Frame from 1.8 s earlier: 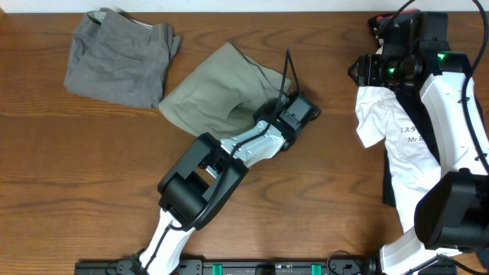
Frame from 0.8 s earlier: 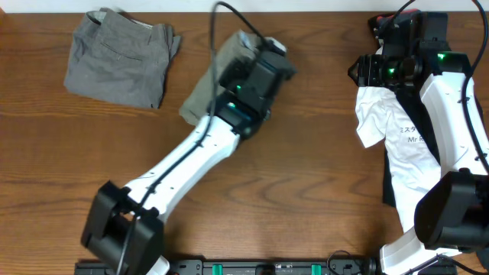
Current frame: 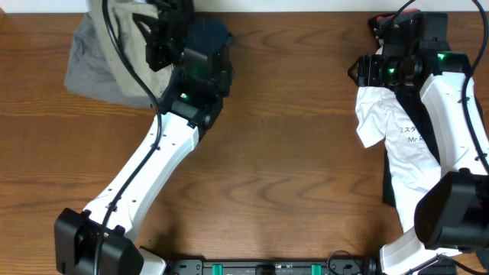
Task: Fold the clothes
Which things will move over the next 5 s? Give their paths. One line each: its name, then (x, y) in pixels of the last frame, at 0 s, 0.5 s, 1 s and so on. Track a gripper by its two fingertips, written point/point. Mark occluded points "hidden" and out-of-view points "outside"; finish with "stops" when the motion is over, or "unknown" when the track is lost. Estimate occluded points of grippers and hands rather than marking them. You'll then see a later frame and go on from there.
folded khaki shorts: (147, 44) (157, 44) (116, 41) (102, 42) (87, 43) (111, 50) (116, 54) stops
robot's left gripper: (135, 18)/(136, 17) (143, 20)/(144, 20) (94, 0)/(95, 1) outside (79, 10)/(80, 10) (127, 27)/(162, 44) (116, 4)/(155, 15) (90, 17)/(127, 19) (94, 44)/(126, 40) (94, 42)/(127, 38) outside
robot's right gripper: (350, 71)/(370, 72) (350, 72)/(370, 72) (350, 71)/(370, 72) (347, 72)/(368, 72) (344, 72)/(364, 72) (344, 72)/(365, 73) (344, 72)/(364, 73) (342, 77)/(361, 77) (332, 78)/(352, 78) (330, 71)/(352, 70) (339, 32)/(378, 19)

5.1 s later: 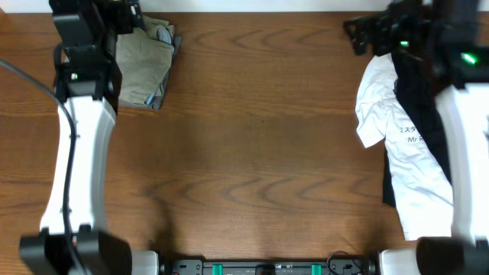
robot's left gripper: outside outside (103, 44)/(149, 44) (108, 65)/(152, 65) (108, 66)/(152, 66) (108, 66)/(152, 66) (108, 66)/(152, 66) (108, 66)/(152, 66) (108, 66)/(152, 66) (108, 66)/(152, 66) (126, 75)/(168, 75)
robot's right gripper: (349, 19)/(393, 2) (368, 15)/outside (362, 53)/(410, 35) (363, 86)/(416, 63) (338, 145)/(378, 127) (333, 160)/(372, 146) (339, 161)/(379, 151) (343, 158)/(385, 148) stops

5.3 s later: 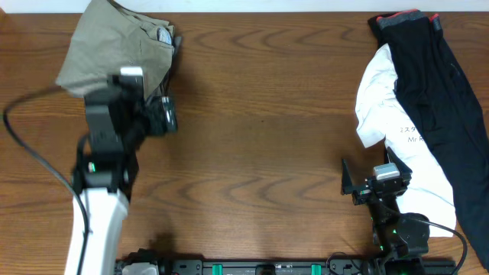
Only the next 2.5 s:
robot's left gripper: (133, 102)/(173, 103) (140, 143)/(179, 145) (138, 149)/(177, 151) (132, 153)/(172, 154) stops

